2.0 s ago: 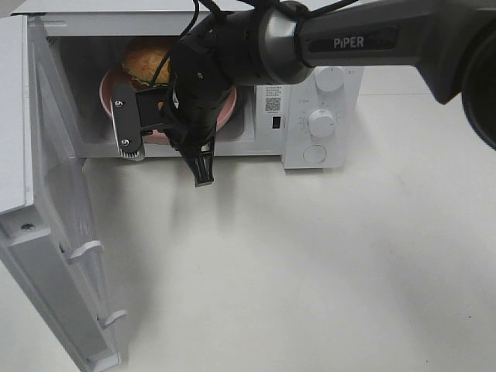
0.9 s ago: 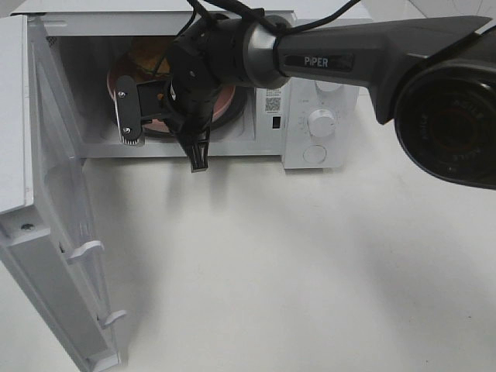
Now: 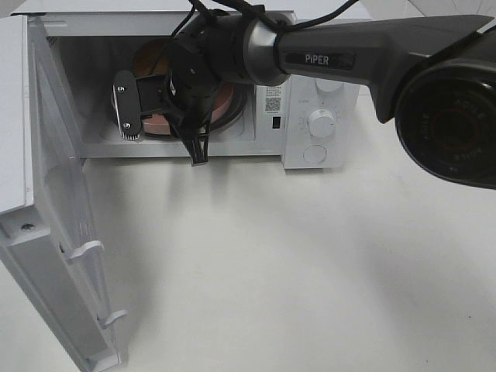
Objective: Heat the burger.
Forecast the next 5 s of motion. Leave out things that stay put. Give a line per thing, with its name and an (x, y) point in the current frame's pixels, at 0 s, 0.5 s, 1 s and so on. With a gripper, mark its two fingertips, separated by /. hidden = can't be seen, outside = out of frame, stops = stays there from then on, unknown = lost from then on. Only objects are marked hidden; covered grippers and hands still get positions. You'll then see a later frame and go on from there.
right gripper: (178, 126)/(177, 98) (178, 134)/(176, 84) (185, 153)/(182, 66) (203, 150)/(202, 61) (226, 159)/(233, 64) (253, 171)/(275, 81) (280, 180)/(321, 102) (325, 180)/(382, 113) (404, 165)/(458, 107) (491, 167)/(494, 116) outside

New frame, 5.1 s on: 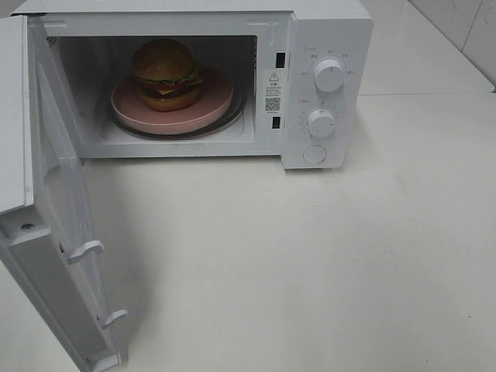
white microwave door: (51, 191) (51, 191) (51, 191) (51, 191) (51, 191) (51, 191) (51, 191) (51, 191) (51, 191) (51, 191) (69, 182)

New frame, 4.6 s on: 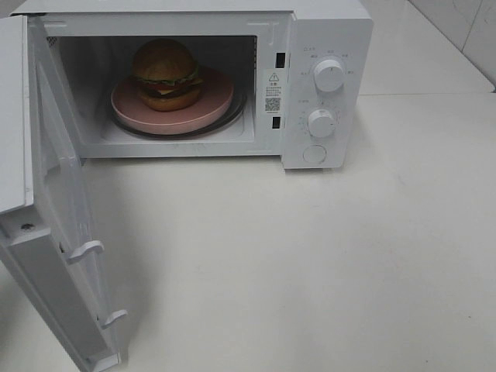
white microwave door: (51, 191) (74, 180) (97, 170) (118, 150) (137, 125) (157, 99) (157, 98) stops
left gripper: outside outside (58, 136)/(54, 127) (92, 126)/(89, 117) (150, 108)/(146, 99) (207, 91)/(203, 82) (226, 84)/(222, 76) (246, 78)/(241, 71) (269, 82)/(255, 72) (309, 127)/(254, 102) (247, 155)/(194, 114)

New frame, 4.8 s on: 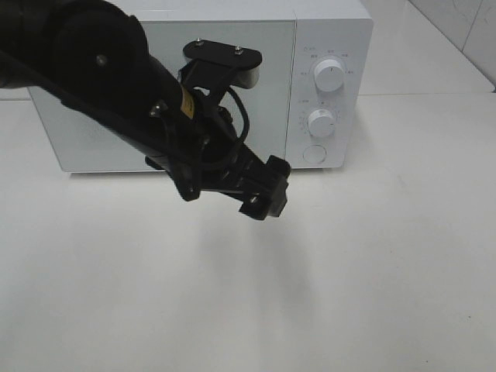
left gripper: (284, 165)/(226, 121) (173, 135)/(129, 99) (63, 105)/(32, 77) outside outside outside outside outside outside outside outside

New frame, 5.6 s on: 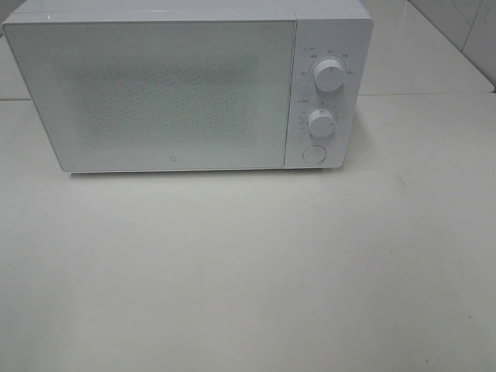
right gripper: outside outside outside outside outside (445, 101)/(494, 102) (419, 105)/(494, 104) (390, 119)/(472, 118) (351, 121)/(431, 123) (321, 121)/(398, 123) (299, 125)/(374, 126)

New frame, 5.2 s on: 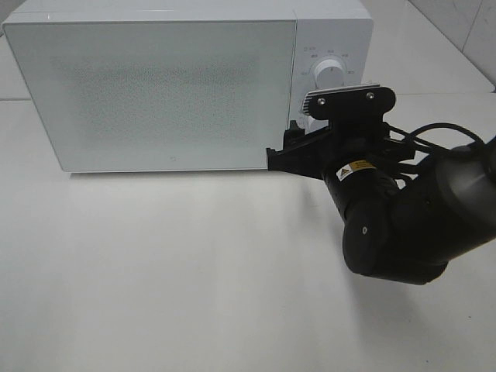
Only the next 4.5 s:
right gripper: (292, 126)/(366, 127) (292, 119)/(361, 120) (290, 119)/(354, 119) (300, 120)/(345, 121) (309, 119)/(334, 123) (311, 116)/(331, 128) (314, 113)/(327, 132) (317, 111)/(324, 135) (321, 110)/(320, 135) (324, 110)/(316, 136)

